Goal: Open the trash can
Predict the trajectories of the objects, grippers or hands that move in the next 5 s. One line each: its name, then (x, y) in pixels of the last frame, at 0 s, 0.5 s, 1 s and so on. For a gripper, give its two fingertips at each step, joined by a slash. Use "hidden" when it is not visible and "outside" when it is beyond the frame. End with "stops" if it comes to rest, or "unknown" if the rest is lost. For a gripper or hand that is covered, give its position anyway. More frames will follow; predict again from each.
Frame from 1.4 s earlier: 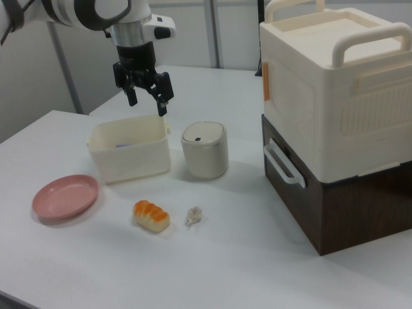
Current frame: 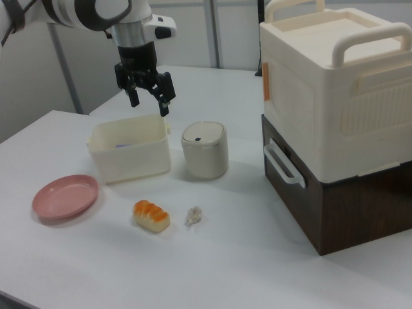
gripper: (165, 114)/(138, 106) (165, 114)/(139, 106) (167, 113)/(139, 106) (168, 113)/(139, 106) (168, 113)/(139, 106) (165, 112)/(149, 108) (171, 112)/(171, 112) (183, 112)/(183, 112) (197, 124)/(197, 124) (201, 129)/(201, 129) (200, 132)/(200, 132)

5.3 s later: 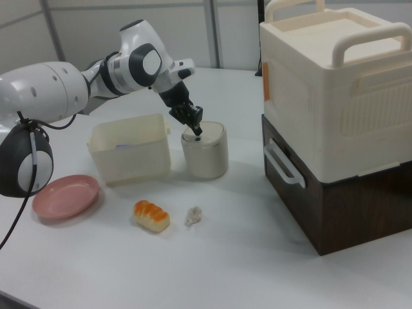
gripper: (200, 134)/(200, 134) (199, 134)/(199, 134) (198, 136)/(198, 136) (199, 136)/(198, 136) (201, 136)/(201, 136) (202, 135)/(201, 135) (204, 134)/(204, 134) (204, 137)/(204, 137) (205, 140)/(204, 140) (206, 139)/(206, 139) (205, 120)/(205, 120)

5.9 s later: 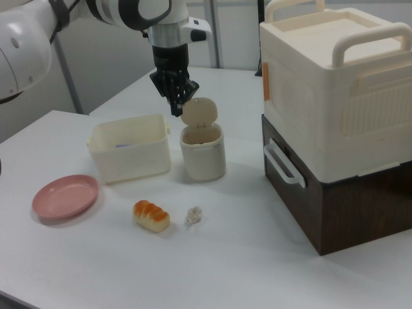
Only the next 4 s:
gripper: (180, 115)/(177, 114) (188, 114)/(165, 105) (196, 110)/(168, 100) (185, 100)/(157, 91) (166, 102)/(142, 92) (161, 111)/(136, 101) stops

